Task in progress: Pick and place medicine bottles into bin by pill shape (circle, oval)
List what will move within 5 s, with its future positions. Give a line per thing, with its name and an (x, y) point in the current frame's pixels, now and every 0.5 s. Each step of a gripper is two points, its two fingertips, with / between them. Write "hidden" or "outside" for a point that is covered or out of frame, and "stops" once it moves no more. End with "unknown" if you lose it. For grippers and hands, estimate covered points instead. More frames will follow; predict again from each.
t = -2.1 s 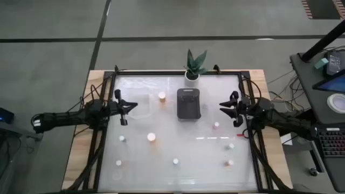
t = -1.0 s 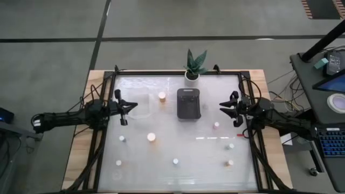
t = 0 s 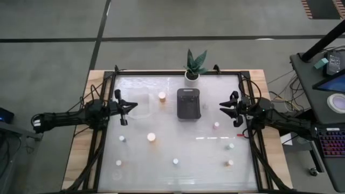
robot's left gripper: (139, 106)/(139, 106) (139, 106)/(139, 106) (139, 106)/(139, 106) (139, 104)/(139, 104) (134, 99)/(134, 99) (126, 94)/(126, 94) (115, 91)/(115, 91) (123, 92)/(123, 92) (126, 91)/(126, 91) stops
robot's right gripper: (217, 110)/(217, 106) (217, 110)/(217, 106) (217, 110)/(217, 106) (217, 110)/(217, 106) (217, 108)/(217, 105) (218, 100)/(219, 97) (221, 93)/(222, 91) (219, 89)/(220, 86) (205, 85)/(206, 81) (185, 91)/(187, 88) (171, 91)/(171, 89)

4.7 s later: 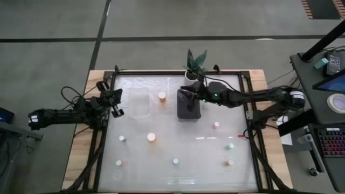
robot's left gripper: (127, 91)/(127, 91) (131, 90)/(131, 90) (155, 95)/(155, 95) (166, 100)/(166, 100) (160, 100)/(160, 100) (161, 92)/(162, 96) (164, 87)/(165, 95) (164, 90)/(165, 99) stops
robot's right gripper: (178, 90)/(179, 88) (169, 96)/(169, 94) (180, 106)/(180, 104) (192, 107)/(192, 105) (202, 106)/(203, 104) (208, 105)/(208, 103) stops

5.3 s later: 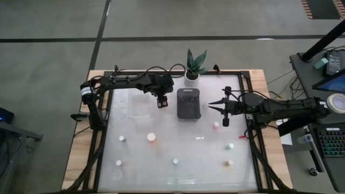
amber bottle with white cap: (162, 98) (162, 98) (162, 98) hidden hidden hidden (148, 97) (140, 96) stops
robot's left gripper: (163, 92)/(164, 98) (162, 90)/(164, 99) (162, 91)/(164, 100) (161, 93)/(163, 102) (162, 94)/(164, 100) (160, 91)/(162, 98) (144, 91)/(147, 97) (136, 92)/(141, 97) stops

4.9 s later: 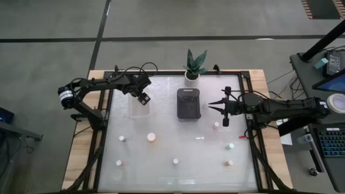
robot's left gripper: (137, 91)/(142, 96) (136, 90)/(142, 97) (139, 86)/(146, 93) (161, 90)/(163, 100) (162, 91)/(165, 102) (155, 88)/(159, 100) stops
robot's right gripper: (208, 106)/(208, 104) (208, 106)/(208, 104) (208, 106)/(208, 104) (208, 106)/(208, 105) (203, 110)/(203, 108) (196, 106)/(197, 105) (196, 108)/(197, 107) (206, 106)/(208, 105) (206, 103)/(210, 102) stops

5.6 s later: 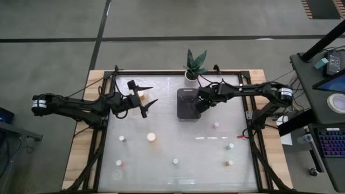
clear plastic bottle: hidden hidden (213, 91) (204, 90) (189, 90) (195, 90) (189, 97) hidden hidden hidden hidden
robot's right gripper: (206, 104)/(209, 102) (200, 106)/(202, 103) (204, 105)/(202, 100) (208, 93)/(205, 89) (193, 92)/(192, 88) (198, 90)/(202, 87) (189, 101)/(191, 98) (192, 99)/(195, 96) (188, 94)/(192, 92) (185, 97)/(188, 94) (182, 97)/(185, 95)

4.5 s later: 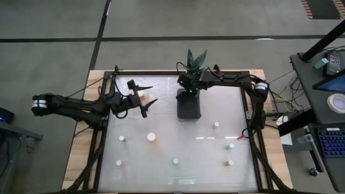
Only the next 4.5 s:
robot's left gripper: (153, 87)/(157, 98) (153, 87)/(157, 98) (153, 87)/(157, 98) (153, 87)/(157, 98) (153, 87)/(157, 98) (155, 91)/(158, 101) (156, 95)/(159, 106) (167, 102)/(170, 113) (150, 126)/(156, 132) (146, 134)/(155, 140)
robot's right gripper: (185, 97)/(188, 94) (182, 97)/(185, 95) (181, 97)/(185, 94) (184, 98)/(188, 95) (189, 110)/(192, 104) (192, 117)/(192, 110) (203, 112)/(203, 105) (208, 109)/(208, 102) stops

